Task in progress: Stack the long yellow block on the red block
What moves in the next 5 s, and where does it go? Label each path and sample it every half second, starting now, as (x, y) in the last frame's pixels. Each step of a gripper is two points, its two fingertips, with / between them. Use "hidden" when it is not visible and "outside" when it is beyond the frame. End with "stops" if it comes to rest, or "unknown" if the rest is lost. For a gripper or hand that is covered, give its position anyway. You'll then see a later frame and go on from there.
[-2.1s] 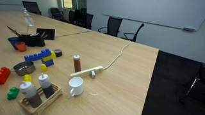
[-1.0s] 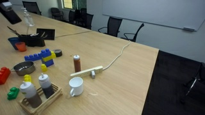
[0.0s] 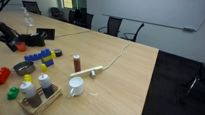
gripper: (15, 51)/outside (16, 53)/outside (6, 63)/outside (3, 66)/outside (4, 69)/outside (12, 70)/outside (19, 72)/outside (29, 73)/(11, 78) (31, 76)/(14, 80) (32, 77)/(23, 80) (31, 78)/(26, 80)

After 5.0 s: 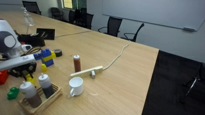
long yellow block: (30, 80) (26, 78) (12, 73) (2, 69) (0, 69) (0, 70) (1, 70) (0, 70) (1, 70) (1, 72) (2, 73)
gripper: (31, 78)/(26, 80) (28, 75)/(22, 76) (16, 66)/(10, 67) outside outside outside outside outside (0, 67)/outside outside (4, 69)/outside

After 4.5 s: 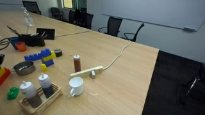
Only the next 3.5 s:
gripper: outside (4, 69)/outside (5, 70)/outside (10, 71)/outside (14, 63)/outside (21, 61)/(4, 63) stops

